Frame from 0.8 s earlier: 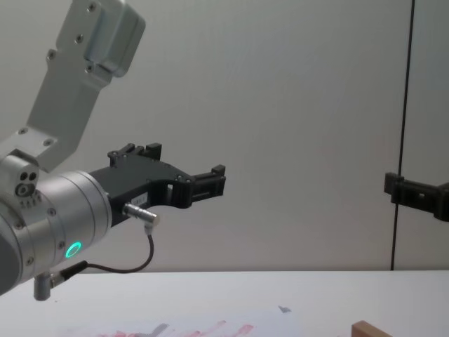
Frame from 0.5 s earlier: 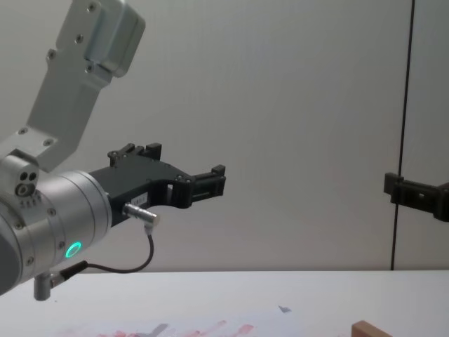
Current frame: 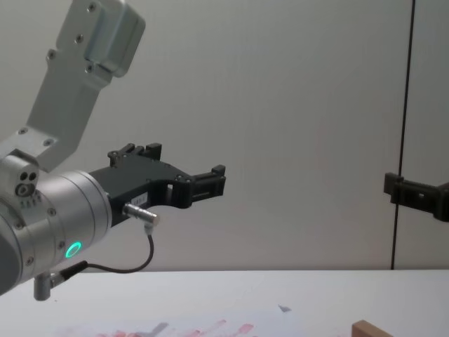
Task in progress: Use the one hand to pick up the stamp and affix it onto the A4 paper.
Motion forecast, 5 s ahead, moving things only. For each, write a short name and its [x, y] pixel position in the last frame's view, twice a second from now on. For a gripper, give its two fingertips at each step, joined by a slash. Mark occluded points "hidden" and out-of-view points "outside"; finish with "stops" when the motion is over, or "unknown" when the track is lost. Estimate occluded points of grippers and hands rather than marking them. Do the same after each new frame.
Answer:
wooden block stamp: [369, 333] [369, 333] [369, 333] [369, 333] [369, 333] [369, 333] [369, 333] [370, 333] [349, 308] [319, 272] [273, 282]
robot's right gripper: [382, 186]/[444, 175] [383, 188]/[445, 176] [392, 217]/outside [379, 285]/[443, 267] [351, 321]/[412, 298] outside/[400, 318] outside/[388, 327] outside/[374, 334] [354, 336]/[367, 331] [319, 271]/[333, 266] [252, 269]/[265, 263]

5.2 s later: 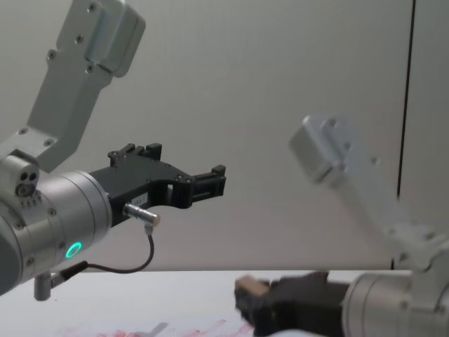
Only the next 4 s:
wooden block stamp: [251, 299] [235, 336] hidden [241, 332] [294, 271] [350, 301] [374, 319] [376, 328] [377, 333]
robot's right gripper: [235, 303]/[249, 296] outside outside outside [276, 270]/[290, 267] [348, 300]/[362, 296] [361, 332]/[374, 327] outside outside/[391, 336]

